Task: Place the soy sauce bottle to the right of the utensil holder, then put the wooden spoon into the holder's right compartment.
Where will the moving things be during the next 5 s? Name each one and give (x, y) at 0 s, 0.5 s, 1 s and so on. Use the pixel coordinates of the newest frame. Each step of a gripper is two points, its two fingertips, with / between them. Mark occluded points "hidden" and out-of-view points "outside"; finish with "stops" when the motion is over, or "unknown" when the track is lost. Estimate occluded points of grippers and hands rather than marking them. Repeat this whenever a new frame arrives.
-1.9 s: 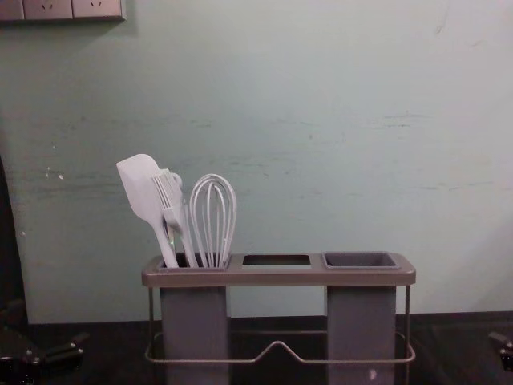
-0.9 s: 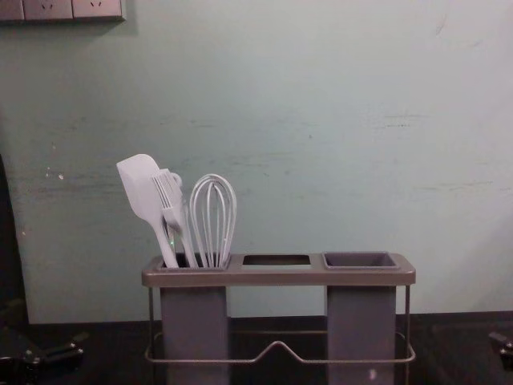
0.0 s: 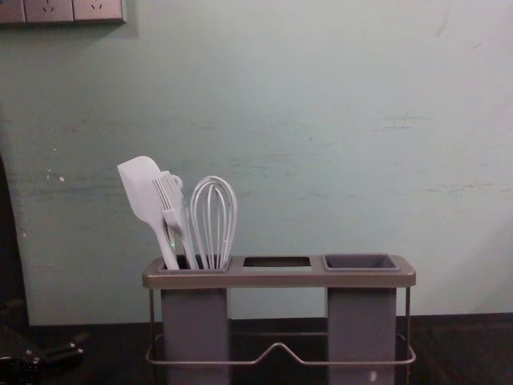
soy sauce bottle with red cap: hidden hidden hidden hidden hidden hidden hidden (506, 334) (483, 317) (468, 320) (453, 323)
right gripper: outside outside outside outside outside outside outside (493, 255)/(510, 252) (464, 231)/(497, 229) (454, 221)/(494, 218) (443, 211)/(492, 207)

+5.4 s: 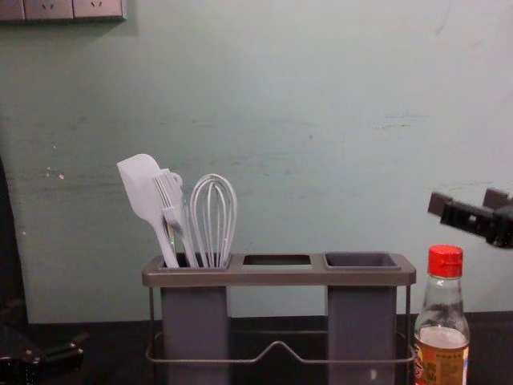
right gripper: (434, 203)/(491, 198) (423, 205)/(481, 192) (411, 207)/(472, 187) (381, 347)/(439, 307) (431, 371)/(491, 373) (430, 371)/(491, 373) outside outside outside outside outside

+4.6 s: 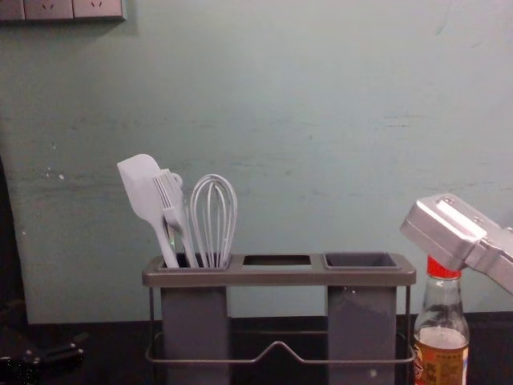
wooden spoon: hidden hidden hidden hidden hidden hidden hidden (402, 363) (457, 271) (474, 243) (474, 239)
right gripper: outside outside outside outside outside outside outside (382, 366)/(442, 359) (410, 270)/(467, 226) (431, 259)/(495, 209) (431, 254)/(495, 206)

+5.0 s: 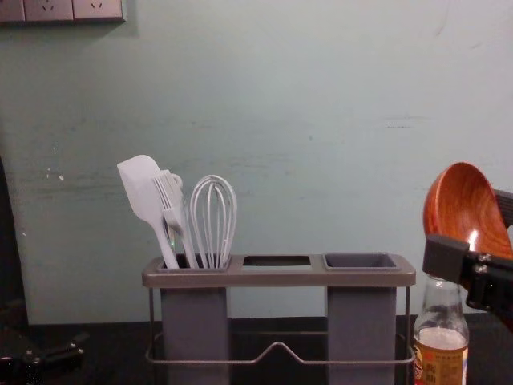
wooden spoon: (474, 239) (474, 205) (439, 204) (407, 179) (378, 137) (366, 136) (357, 145) (348, 155) (349, 180) (352, 209) (351, 230)
right gripper: (431, 254)/(495, 206) (429, 213)/(497, 171) (373, 153)/(438, 118) (342, 122)/(404, 91) (321, 87)/(380, 58) (314, 87)/(373, 59) (311, 97)/(370, 70) (307, 106)/(367, 81) (310, 134)/(370, 109) (315, 167)/(375, 141) (318, 186)/(379, 158)

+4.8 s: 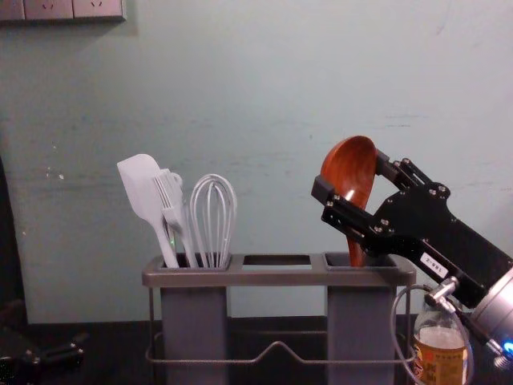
wooden spoon: (354, 227) (347, 235) (339, 242) (333, 241) stops
right gripper: (317, 187)/(378, 160) (319, 184)/(381, 155) (321, 180)/(384, 149) (330, 150)/(397, 119) (368, 163)/(437, 132) outside outside outside (478, 302)/(511, 280) stops

